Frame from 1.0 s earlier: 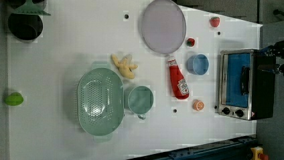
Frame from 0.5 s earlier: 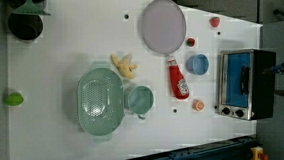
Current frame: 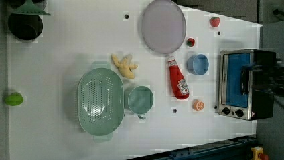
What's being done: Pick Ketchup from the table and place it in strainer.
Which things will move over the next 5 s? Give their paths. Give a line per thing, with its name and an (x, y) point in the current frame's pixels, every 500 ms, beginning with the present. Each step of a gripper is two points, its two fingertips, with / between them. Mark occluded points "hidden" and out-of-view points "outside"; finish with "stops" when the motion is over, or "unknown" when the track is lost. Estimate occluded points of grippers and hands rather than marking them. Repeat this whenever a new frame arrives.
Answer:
red ketchup bottle: (177, 80) (177, 80) (177, 80) (177, 79) (177, 79) (177, 78) (184, 75) (193, 71) (169, 82) (121, 99) (100, 104)
robot gripper: (242, 68)/(252, 88) (203, 89)/(205, 87) (193, 88)/(192, 86) (184, 88)/(181, 86) (181, 88)/(177, 86) (177, 88)/(174, 86) (183, 86)/(180, 84) (191, 84)/(188, 82) (166, 96)/(163, 94) (116, 113)/(113, 111) (95, 114)/(91, 113)

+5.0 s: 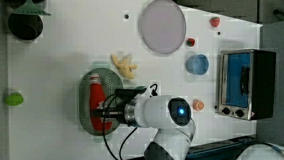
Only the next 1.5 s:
robot gripper: (95, 114)/(91, 113) (122, 100)/(119, 98) (165, 85)/(168, 90) (224, 71)/(237, 91)

